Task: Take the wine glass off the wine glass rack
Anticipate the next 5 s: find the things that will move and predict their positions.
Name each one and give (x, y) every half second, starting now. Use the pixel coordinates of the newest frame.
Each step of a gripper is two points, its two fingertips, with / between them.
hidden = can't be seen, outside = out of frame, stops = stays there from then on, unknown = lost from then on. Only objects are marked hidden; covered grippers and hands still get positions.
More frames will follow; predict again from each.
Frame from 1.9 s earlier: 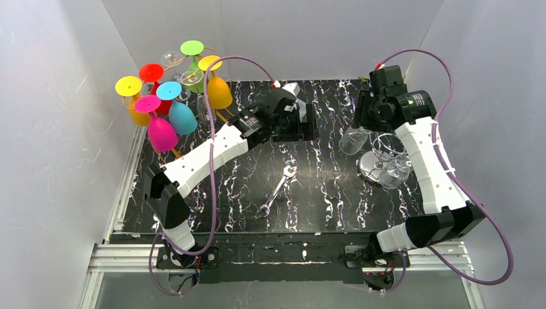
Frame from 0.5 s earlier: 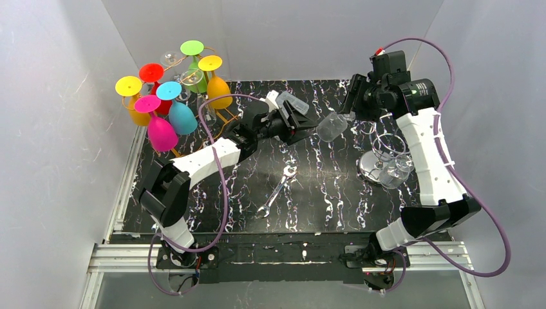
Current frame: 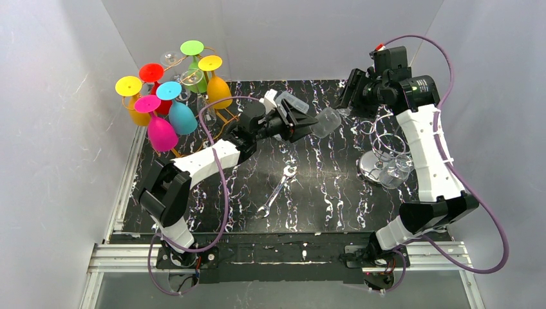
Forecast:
clear wine glass: (328, 121) (320, 116) (314, 112) (306, 124) (288, 131) (267, 140) (257, 148) stops
robot's left gripper: (314, 129)/(318, 122) (312, 121)/(313, 117) (308, 111)/(308, 110) (304, 117)/(304, 117) (288, 134)/(288, 134) (271, 145)/(271, 145) (265, 147)/(266, 147) (262, 146)/(265, 147) (256, 137)/(270, 140) (256, 123)/(280, 128) (262, 129)/(285, 135)
robot's right gripper: (335, 106)/(350, 112) (333, 97)/(345, 106) (328, 99)/(335, 109) (328, 105)/(333, 111) (335, 101)/(349, 110) (347, 106)/(369, 112) (353, 109)/(377, 116) (354, 114)/(380, 120) (364, 126)/(394, 134) (382, 155)/(413, 166) (386, 159)/(418, 168)

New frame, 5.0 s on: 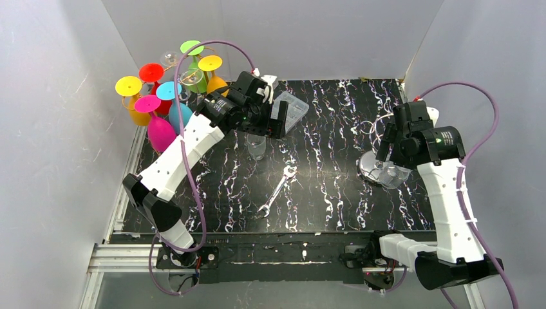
clear wine glass: (396, 172) (396, 172) (396, 171) (394, 171) (397, 175) (390, 177) (379, 176) (367, 172) (344, 154) (324, 141) (314, 135)
robot's left gripper: (261, 128)/(285, 135) (263, 130)/(286, 136) (264, 129)/(287, 136) (264, 132)/(287, 139) (264, 132)/(287, 139) (265, 135)/(288, 141) (265, 147)/(286, 149) (280, 161)/(295, 156) (295, 153)/(303, 146) (299, 153)/(303, 146) (303, 146)/(304, 140)
robot's right gripper: (386, 159)/(418, 168) (390, 159)/(420, 169) (389, 159)/(414, 169) (392, 161)/(412, 169) (395, 164)/(415, 172) (389, 167)/(409, 175) (378, 167)/(397, 176) (369, 158)/(385, 168) (346, 147)/(362, 156) (332, 134)/(347, 143) (324, 127)/(338, 137)

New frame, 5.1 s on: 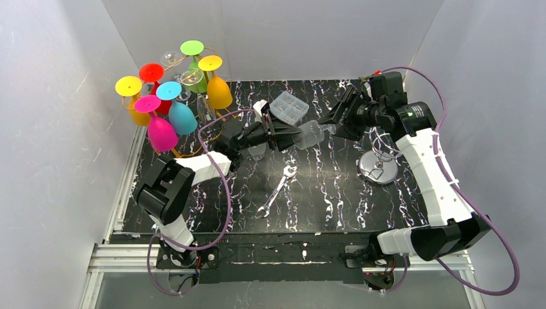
clear wine glass: (312, 134) (303, 130) (300, 129) (296, 129) (295, 129) (295, 129) (293, 131) (288, 137) (265, 154) (244, 166) (243, 163)
robot's left gripper: (303, 138)/(302, 133) (299, 131)/(297, 127) (295, 129)/(292, 124) (288, 126)/(285, 122) (285, 126)/(284, 123) (284, 126)/(284, 126) (283, 126)/(283, 126) (281, 133)/(281, 132) (257, 149)/(258, 149) (234, 169)/(235, 169) (255, 159)/(256, 159)
robot's right gripper: (320, 121)/(333, 132) (314, 114)/(324, 126) (311, 113)/(320, 125) (308, 111)/(317, 124) (310, 111)/(318, 124) (310, 112)/(318, 125) (310, 112)/(321, 129) (306, 105)/(326, 118) (297, 112)/(321, 118) (292, 111)/(316, 115) (303, 106)/(327, 110)

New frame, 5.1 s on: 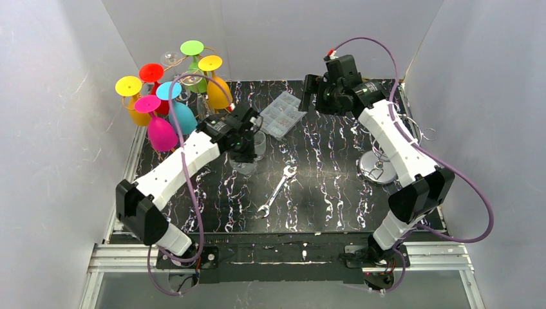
clear wine glass: (243, 162) (276, 152) (294, 141) stops
robot's left gripper: (252, 160)/(252, 160) (286, 150)/(286, 150) (303, 139)/(303, 139) (300, 143)/(301, 143) (300, 134)/(309, 138) (283, 108)/(299, 113) (207, 101)/(227, 102) (158, 121)/(181, 119) (153, 128)/(176, 126) stops
robot's right gripper: (300, 107)/(325, 111) (328, 87)/(355, 94) (339, 81)/(367, 90) (339, 82)/(367, 91) (338, 83)/(366, 91) (326, 83)/(352, 90) (266, 84)/(284, 92) (213, 82)/(223, 90) (213, 66)/(221, 76) (214, 65)/(217, 71) (215, 66)/(216, 67)

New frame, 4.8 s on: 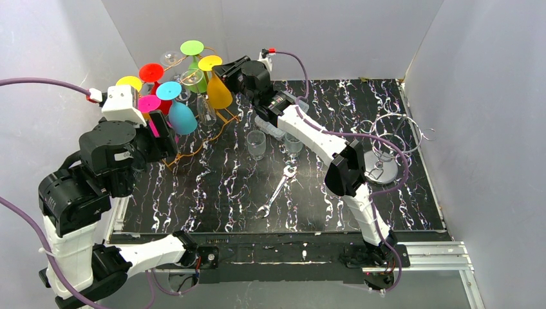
orange wine glass with yellow base: (217, 85) (216, 77) (217, 76) (217, 75) (218, 76) (221, 84) (246, 84) (270, 84) (267, 91) stops
robot's left gripper: (150, 128)/(173, 126) (151, 128)/(175, 126) (154, 127)/(178, 125) (161, 128)/(184, 126) (166, 130)/(189, 128) (170, 130)/(192, 128) (189, 122)/(211, 121) (211, 101)/(230, 96) (239, 88)/(247, 80) (250, 78)/(253, 72) (257, 79)/(257, 78)
robot's right gripper: (214, 66)/(217, 70) (216, 66)/(216, 66) (217, 65)/(217, 65) (219, 65)/(219, 65) (220, 68)/(220, 68) (222, 72)/(222, 72) (232, 83)/(232, 83) (266, 82)/(266, 82) (279, 81)/(279, 81) stops

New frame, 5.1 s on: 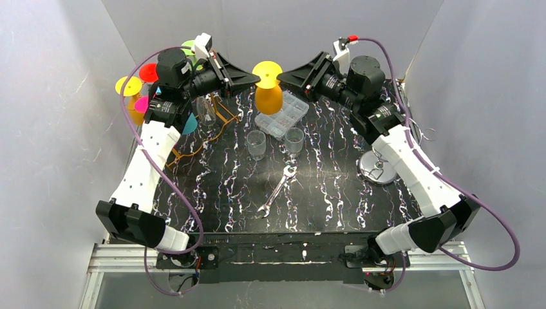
orange wine glass with yellow base: (269, 90) (273, 78) (279, 62) (283, 59) (284, 59) (288, 61) (294, 66) (290, 97) (320, 143) (326, 138) (323, 125)
robot's left gripper: (260, 78)/(260, 78) (257, 63)/(257, 63) (252, 43)/(252, 43) (255, 41)/(255, 41) (257, 41)/(257, 41) (257, 42)/(257, 42) (262, 90)/(258, 66) (242, 126)/(259, 116) (230, 144)/(252, 143) stops
robot's right gripper: (279, 74)/(282, 81) (317, 69)/(322, 81) (314, 74)/(313, 79) (310, 75)/(310, 79) (298, 79)/(300, 83) (302, 76)/(302, 77) (308, 77)/(308, 77) (297, 117)/(297, 117) (318, 152)/(318, 152) (322, 127)/(322, 127) (314, 120)/(314, 120)

